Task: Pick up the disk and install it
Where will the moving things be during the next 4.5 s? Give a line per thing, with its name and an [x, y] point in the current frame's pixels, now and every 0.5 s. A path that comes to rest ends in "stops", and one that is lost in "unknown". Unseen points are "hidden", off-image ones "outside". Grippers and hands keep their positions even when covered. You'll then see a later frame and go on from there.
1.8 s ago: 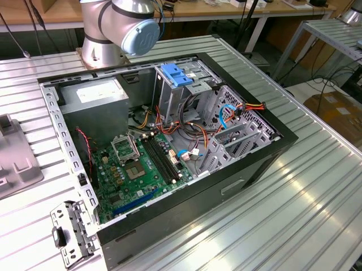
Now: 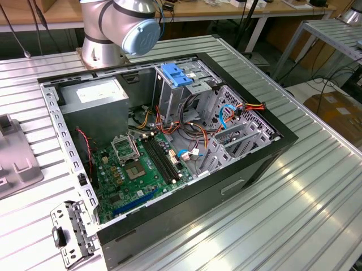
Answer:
hard disk in blue caddy: hidden hidden hidden hidden hidden hidden hidden [1, 49] [2, 45] [3, 40]

